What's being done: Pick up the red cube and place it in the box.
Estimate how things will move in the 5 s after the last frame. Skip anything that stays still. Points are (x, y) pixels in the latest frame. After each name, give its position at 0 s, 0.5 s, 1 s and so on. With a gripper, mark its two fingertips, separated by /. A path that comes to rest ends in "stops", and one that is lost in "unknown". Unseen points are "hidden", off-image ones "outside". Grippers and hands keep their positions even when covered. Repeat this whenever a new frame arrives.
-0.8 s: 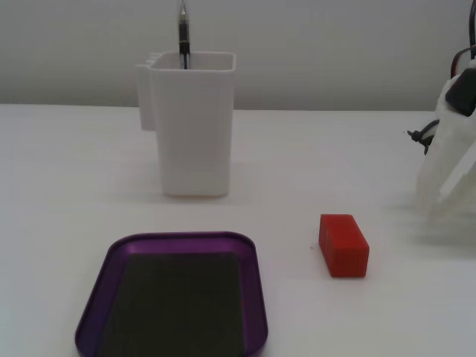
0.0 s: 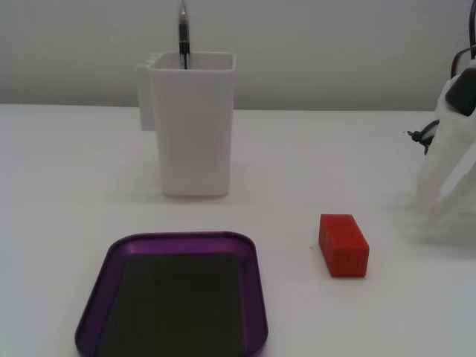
red block: (344, 245) (344, 245) (344, 245) (344, 245) (344, 245) (347, 246) (350, 246) (355, 246) (347, 219) (282, 119) (208, 68)
gripper: (429, 223)/(429, 223) (422, 209)/(422, 209) (407, 173)/(407, 173) (375, 134)/(375, 134) (336, 161)/(311, 156) (373, 236)/(333, 235) (360, 238)/(320, 236) (359, 248)/(331, 246) (360, 257)/(351, 257) (270, 62)/(260, 52) (195, 160)/(182, 153)

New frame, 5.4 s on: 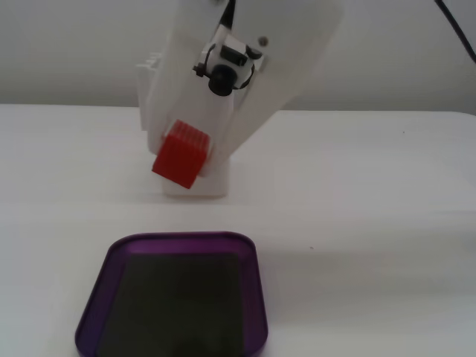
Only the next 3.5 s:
red block: (181, 154) (227, 251) (217, 259) (222, 270) (218, 271) stops
gripper: (184, 165)/(172, 157) (221, 251)/(210, 246) (210, 251)/(198, 246) (225, 282)/(208, 277) (218, 217)/(182, 202) (298, 61)/(263, 32) (388, 92)/(363, 72) (395, 159)/(373, 141)

